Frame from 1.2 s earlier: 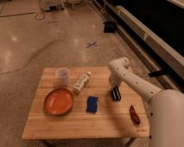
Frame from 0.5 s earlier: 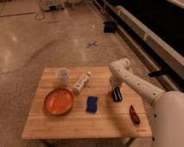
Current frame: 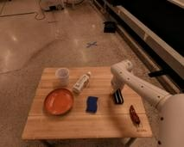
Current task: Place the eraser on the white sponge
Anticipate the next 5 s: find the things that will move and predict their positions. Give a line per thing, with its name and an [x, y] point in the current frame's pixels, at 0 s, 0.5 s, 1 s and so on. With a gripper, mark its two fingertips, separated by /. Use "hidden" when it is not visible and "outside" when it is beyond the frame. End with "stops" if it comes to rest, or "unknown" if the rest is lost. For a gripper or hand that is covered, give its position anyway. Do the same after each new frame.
black eraser with white stripes: [118, 96] [116, 97] [115, 97] [114, 98] [112, 98] [111, 99] [109, 99] [108, 100] [107, 100] [106, 101] [106, 101]
robot's right gripper: [115, 91]/[110, 93] [113, 87]/[112, 88] [113, 82]/[111, 83] [113, 84]/[108, 87] [113, 89]/[107, 92] [111, 88]/[106, 92] [107, 89]/[101, 93] [103, 91]/[98, 95] [104, 89]/[99, 94] [103, 91]/[97, 96] [102, 90]/[97, 94]

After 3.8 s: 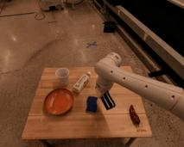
black eraser with white stripes: [107, 100] [107, 100] [106, 101] [105, 102] [105, 102] [104, 103] [103, 104] [103, 104] [102, 105] [101, 106] [100, 106]
robot's right gripper: [104, 92]/[98, 96] [105, 91]/[99, 95] [101, 90]/[96, 94] [99, 91]/[94, 95] [99, 91]/[93, 96] [97, 92]/[92, 96] [99, 93]/[93, 97] [99, 93]/[90, 100] [99, 94]/[89, 101] [98, 97]/[93, 101] [98, 98]/[93, 102]

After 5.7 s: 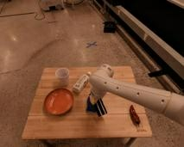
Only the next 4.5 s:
black eraser with white stripes: [100, 107] [99, 106] [98, 106] [98, 105] [97, 104] [96, 104] [95, 103] [94, 102] [93, 102] [93, 102]
robot's right gripper: [100, 97]/[91, 104] [96, 100]/[95, 101] [89, 100]/[88, 101] [89, 96]/[85, 100] [91, 92]/[83, 103] [92, 93]/[87, 99] [94, 94]/[89, 101] [90, 95]/[86, 101] [90, 89]/[82, 105] [91, 88]/[82, 105]

